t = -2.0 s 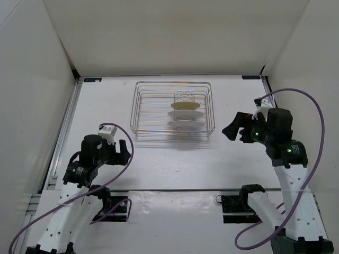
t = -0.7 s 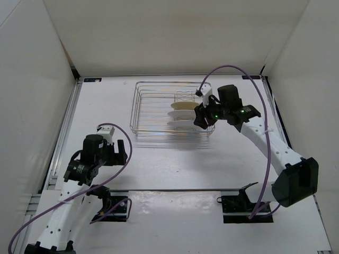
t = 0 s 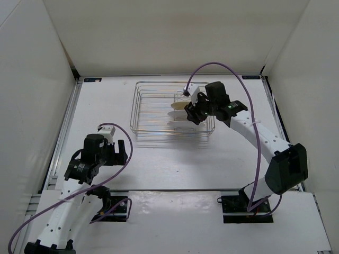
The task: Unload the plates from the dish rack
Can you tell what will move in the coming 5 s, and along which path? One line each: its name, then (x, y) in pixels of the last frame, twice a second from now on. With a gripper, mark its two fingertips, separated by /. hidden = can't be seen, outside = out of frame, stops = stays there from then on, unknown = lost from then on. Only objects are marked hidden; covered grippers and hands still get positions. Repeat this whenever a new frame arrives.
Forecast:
white plate with dark rim: (186, 124) (186, 124) (186, 124) (186, 124) (185, 123) (186, 124) (186, 124) (184, 123) (187, 117) (192, 110) (191, 143)
small yellow plate: (185, 106) (185, 106) (185, 106) (185, 106) (185, 106) (185, 106) (185, 106) (186, 106) (190, 106) (192, 104) (192, 104)
robot's right gripper: (187, 119)/(193, 111) (183, 102)/(188, 95) (187, 113)/(191, 106) (188, 123)/(192, 115) (188, 129)/(191, 124) (189, 125)/(193, 118) (186, 125)/(191, 117) (185, 123)/(187, 120) (185, 111)/(186, 109) (192, 108)/(192, 108) (188, 147)/(188, 147)

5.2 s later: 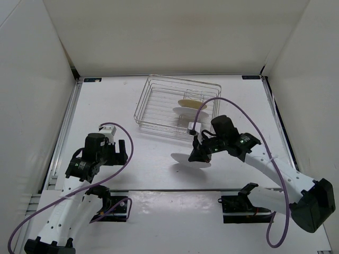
white plate with dark rim: (191, 160) (185, 156) (181, 154) (186, 152) stops
white plate with dark rim: (191, 112) (191, 112) (191, 112) (191, 112) (191, 112) (191, 112) (191, 112) (191, 112) (191, 112) (191, 109) (194, 99)
robot's right gripper: (188, 159)/(188, 159) (179, 154)/(179, 154) (175, 162)/(175, 160) (182, 180)/(183, 179) (184, 179)/(185, 177) (178, 124)/(186, 112) (189, 113)/(195, 105) (188, 112)/(191, 108) (188, 111)/(189, 110) (187, 106)/(187, 105) (188, 95)/(189, 95)

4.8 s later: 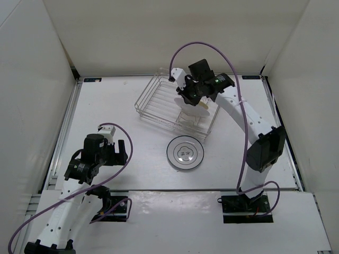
wire dish rack: (181, 103) (181, 103) (181, 103) (181, 103) (181, 103) (181, 103) (181, 103) (181, 103) (181, 103) (177, 110) (176, 112)
white plate with dark rim: (192, 107) (194, 98) (190, 146) (191, 148) (188, 148) (187, 151) stops
robot's right gripper: (186, 102)/(186, 101) (192, 99)/(192, 99) (187, 149)/(187, 149) (186, 151)/(186, 151) (184, 148)/(184, 148) (182, 157)/(185, 152) (177, 156)/(181, 145) (165, 128)/(169, 116) (172, 124)/(172, 123) (175, 133)/(175, 133) (177, 133)/(178, 124)

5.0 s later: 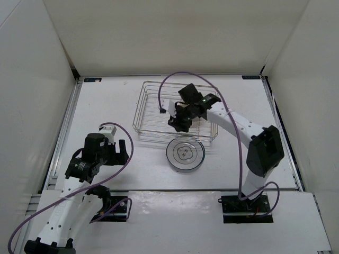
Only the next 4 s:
wire dish rack: (176, 112) (176, 112) (176, 112) (176, 104) stops
small yellow plate: hidden (191, 109) (191, 109) (191, 103) (197, 94) hidden hidden (240, 146) (240, 146)
robot's right gripper: (177, 131)/(178, 121) (185, 108)/(190, 98) (190, 109)/(191, 105) (188, 104)/(189, 103) (195, 95)/(196, 94) (223, 121)/(224, 121) (230, 140)/(232, 139) (222, 145)/(231, 143) (208, 138)/(225, 136)

